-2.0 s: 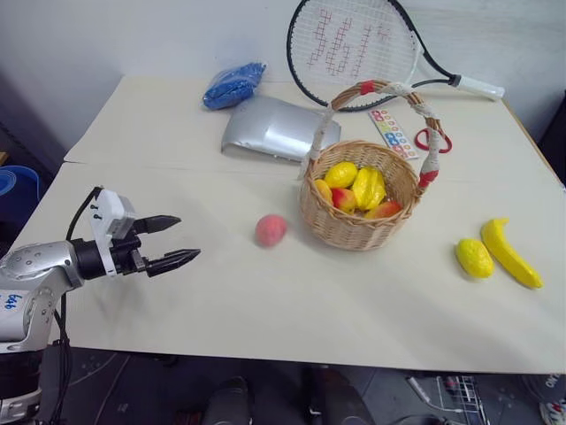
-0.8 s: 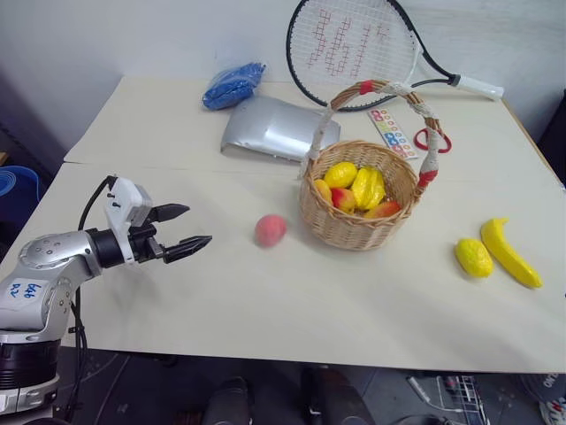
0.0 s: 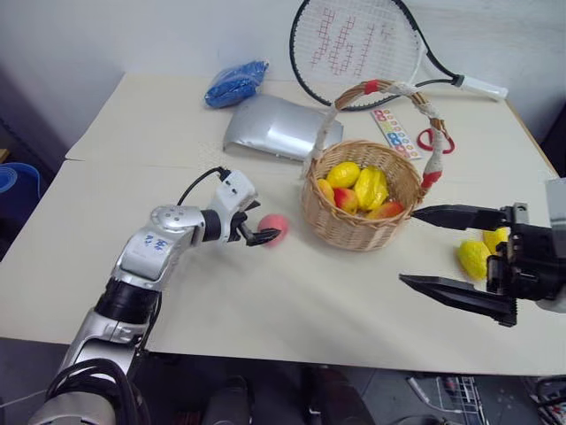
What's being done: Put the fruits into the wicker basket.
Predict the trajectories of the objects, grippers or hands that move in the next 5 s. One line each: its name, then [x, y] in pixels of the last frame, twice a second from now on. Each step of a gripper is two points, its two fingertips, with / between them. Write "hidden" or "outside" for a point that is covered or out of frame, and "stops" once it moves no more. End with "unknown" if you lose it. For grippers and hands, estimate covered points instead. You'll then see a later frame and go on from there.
pink peach: [272, 229] [264, 215] [276, 175] [366, 182] [357, 204] [359, 209] [353, 207] stops
yellow lemon: [475, 259] [478, 260] [488, 265] [483, 260] [478, 258] [481, 261] [474, 256] [467, 250] [421, 214] [375, 179] [347, 177]
yellow banana: [510, 254] [514, 258] [523, 264] [516, 259] [511, 255] [513, 257] [507, 251] [510, 252] [512, 251] stops
wicker basket: [366, 187] [370, 188] [378, 189] [372, 188] [366, 186] [369, 188] [363, 185] [365, 185] [366, 183] stops
left gripper: [261, 204]/[281, 232] [259, 195]/[278, 222] [275, 159]/[295, 190] [358, 157]/[375, 193] [315, 156]/[324, 195] [266, 173]/[256, 223] [291, 171]/[285, 226] [292, 162]/[289, 217] [290, 157]/[288, 211] [288, 152]/[288, 206] [290, 147]/[289, 199]
right gripper: [399, 276]/[410, 213] [396, 262]/[413, 204] [403, 243]/[429, 193] [426, 243]/[464, 210] [475, 283]/[517, 258] outside [479, 253]/[516, 244] [449, 240]/[479, 234] [402, 213]/[433, 204] [355, 187]/[388, 175] [367, 197]/[398, 183]

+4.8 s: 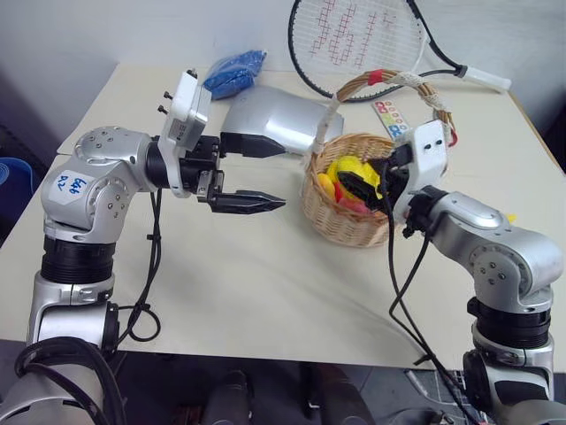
pink peach: [356, 205] [358, 205] [348, 206] [350, 207] [353, 207] [347, 207] [348, 201] [352, 198] [351, 199] [352, 199] [383, 200]
yellow lemon: [351, 173] [341, 184] [329, 187] [332, 187] [334, 187] [329, 186] [328, 181] [331, 180] [331, 181] [333, 181] [367, 177]
yellow banana: [515, 250] [517, 251] [503, 246] [503, 251] [502, 255] [450, 243] [383, 192] [371, 175] [376, 184] [379, 186] [412, 188]
wicker basket: [368, 182] [370, 182] [357, 183] [360, 184] [362, 184] [357, 183] [355, 177] [358, 174] [358, 175] [359, 175] [392, 177]
left gripper: [287, 151]/[287, 202] [294, 143]/[294, 195] [298, 144]/[297, 197] [292, 144]/[294, 198] [286, 144]/[290, 198] [285, 144]/[290, 199] [290, 140]/[294, 196] [291, 135]/[296, 192] [288, 134]/[292, 191] [285, 123]/[291, 179] [286, 117]/[293, 173]
right gripper: [337, 174]/[367, 160] [413, 233]/[446, 217] [549, 261]/[564, 252] [520, 258]/[539, 250] [490, 254]/[512, 248] [431, 249]/[453, 237] [367, 200]/[390, 188] [344, 169]/[375, 152] [410, 185]/[445, 164] [418, 178]/[453, 159] [433, 174]/[461, 157]

